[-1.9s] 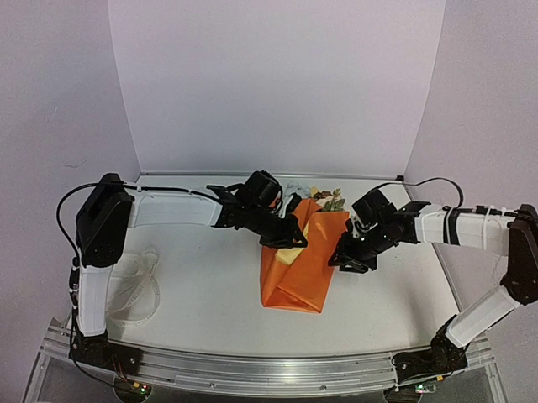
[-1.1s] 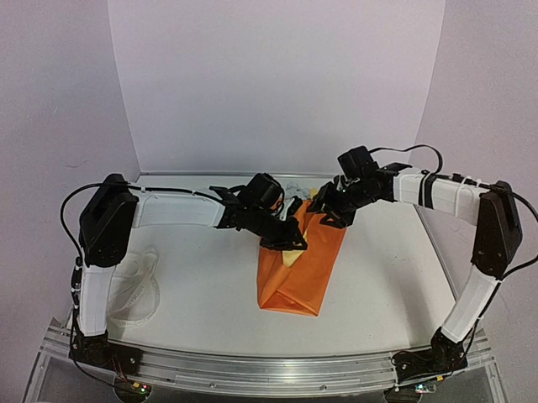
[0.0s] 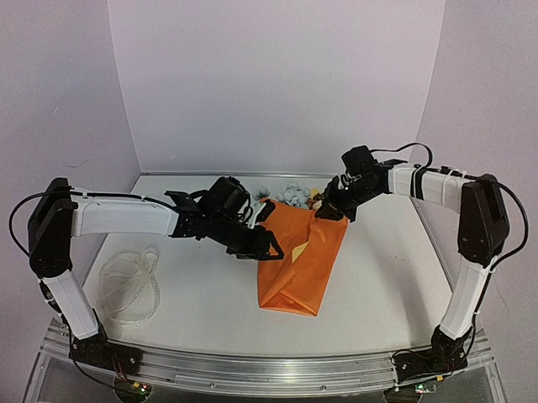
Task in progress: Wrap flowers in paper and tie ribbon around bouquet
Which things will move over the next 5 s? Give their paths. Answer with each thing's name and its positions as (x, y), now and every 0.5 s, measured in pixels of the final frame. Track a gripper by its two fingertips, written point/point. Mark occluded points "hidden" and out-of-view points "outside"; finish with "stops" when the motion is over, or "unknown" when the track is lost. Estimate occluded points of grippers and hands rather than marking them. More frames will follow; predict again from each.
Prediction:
left gripper: (282, 259)/(284, 255) (277, 282)/(281, 279) (286, 297)/(288, 295) (286, 299)/(288, 296) (282, 302)/(285, 299) (279, 304)/(282, 301) (276, 307)/(279, 304) stops
right gripper: (314, 216)/(319, 218) (315, 219)/(319, 221) (317, 219)/(324, 223) (324, 237)/(339, 245) (320, 259)/(330, 265) (315, 280)/(322, 285) (310, 302)/(314, 305) (290, 293)/(294, 296) (287, 303)/(290, 307) (298, 306)/(301, 309) (307, 305)/(310, 309)

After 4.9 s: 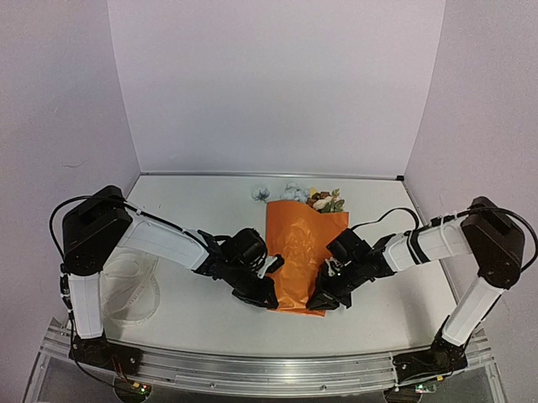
left gripper: (276, 308)/(278, 306) (276, 308)/(278, 306) (276, 305)/(279, 302) (277, 300)/(279, 297) (278, 293)/(280, 291) (278, 282)/(281, 279) (279, 270)/(282, 267) (275, 246)/(278, 243) (273, 228)/(277, 224) (267, 241)/(274, 237) (262, 254)/(270, 249)
right gripper: (306, 306)/(309, 310) (309, 302)/(313, 306) (310, 301)/(313, 305) (308, 301)/(312, 305) (307, 301)/(311, 305) (307, 301)/(311, 304) (306, 301)/(310, 304) (305, 300)/(309, 304) (305, 298)/(309, 303) (313, 286)/(320, 293) (321, 274)/(330, 282)

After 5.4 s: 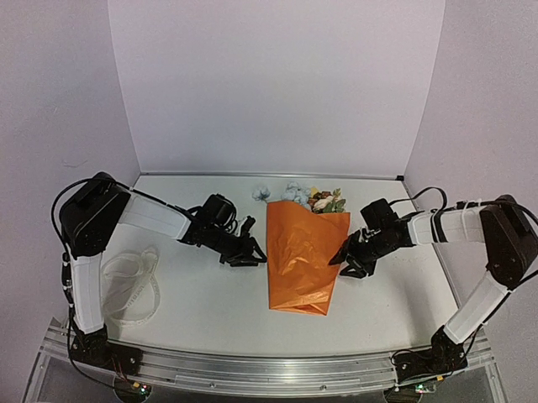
orange paper-wrapped bouquet: (304, 247) (300, 241) (296, 235) (293, 231) stops
left gripper: (258, 264)/(267, 260) (260, 264)/(268, 260) (261, 263)/(269, 259) (271, 272)/(277, 269) (274, 280)/(279, 277) (274, 284)/(279, 281) (272, 281)/(278, 278) (269, 277)/(275, 274) (256, 266)/(263, 261) (244, 258)/(253, 252) (235, 255)/(245, 250)
right gripper: (329, 264)/(340, 274) (324, 257)/(334, 266) (320, 249)/(329, 258) (320, 249)/(330, 257) (308, 264)/(314, 269) (301, 278)/(305, 281) (306, 279)/(310, 282) (310, 278)/(314, 281) (307, 269)/(312, 273) (305, 264)/(311, 268) (304, 261)/(312, 266)

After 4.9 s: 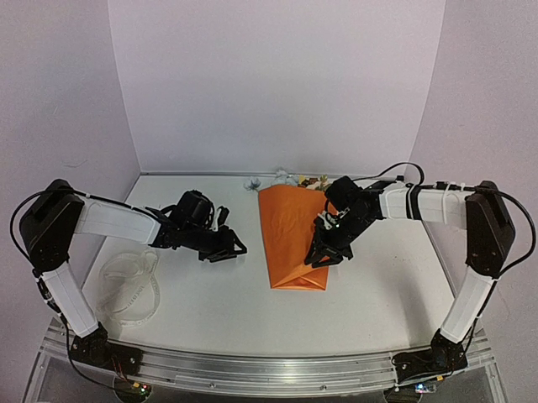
white printed ribbon: (130, 287) (130, 287) (130, 287) (130, 287) (138, 281) (187, 272) (238, 267) (238, 266) (241, 268) (243, 269) (251, 273)
left gripper: (237, 256)/(247, 251) (221, 246)/(230, 241) (185, 256)/(198, 248) (149, 266)/(166, 255) (162, 248)/(174, 240) (247, 235)/(249, 231) (311, 231)/(313, 227) (312, 219)/(314, 215) (308, 222)/(313, 217) (305, 225)/(313, 218) (272, 239)/(280, 234)
right gripper: (304, 263)/(312, 267) (300, 250)/(311, 256) (304, 252)/(315, 257) (307, 253)/(319, 258) (314, 252)/(327, 257) (330, 255)/(338, 259) (329, 256)/(331, 260) (310, 239)/(312, 244) (312, 242)/(314, 246) (314, 244)/(317, 248) (329, 258)/(331, 262)

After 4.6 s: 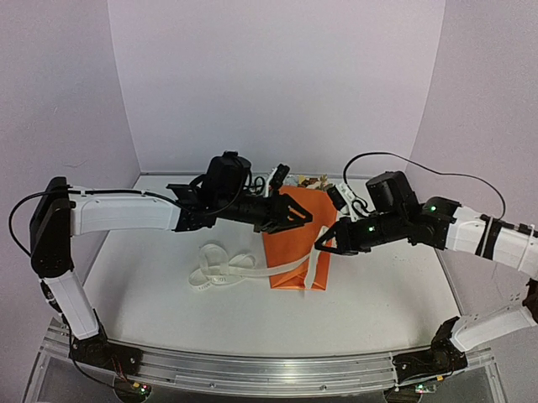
white printed ribbon: (244, 269) (252, 274) (260, 278) (265, 280) (264, 279) (264, 278) (277, 296) stops
left gripper: (304, 225)/(313, 218) (267, 241)/(275, 236) (230, 257)/(236, 254) (190, 258)/(196, 256) (146, 236)/(151, 234) (103, 214)/(106, 212) (105, 259)/(109, 255) (108, 274)/(112, 270) (111, 260)/(133, 246) (116, 247)/(156, 222) (197, 245)/(224, 235)
right gripper: (314, 244)/(317, 249) (331, 260)/(334, 264) (348, 276)/(351, 280) (372, 277)/(374, 281) (406, 256)/(409, 259) (440, 234)/(443, 238) (439, 266)/(443, 269) (448, 264)/(454, 265) (426, 262)/(447, 265) (403, 261)/(438, 264) (339, 244)/(373, 247)

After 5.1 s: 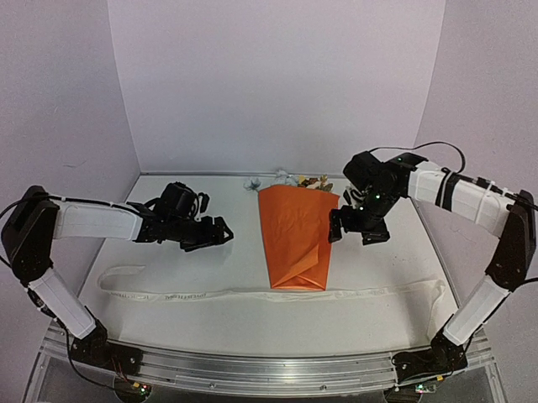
orange paper-wrapped bouquet: (297, 229) (297, 229) (297, 229) (295, 226) (294, 226) (289, 233) (285, 249) (283, 260) stops
left gripper: (208, 245)/(234, 237) (245, 243)/(268, 238) (258, 247)/(276, 242) (266, 245)/(279, 240) (267, 244)/(277, 240) (261, 250)/(271, 246) (254, 267)/(264, 264) (244, 281)/(256, 275) (192, 283)/(219, 263) (130, 297)/(160, 265) (112, 306)/(134, 275)
right gripper: (330, 242)/(364, 244) (303, 239)/(336, 244) (313, 248)/(334, 261) (313, 245)/(326, 251) (314, 246)/(323, 249) (310, 250)/(319, 252) (306, 267)/(315, 268) (305, 279)/(318, 284) (305, 278)/(327, 289) (307, 277)/(334, 288) (307, 278)/(334, 288)

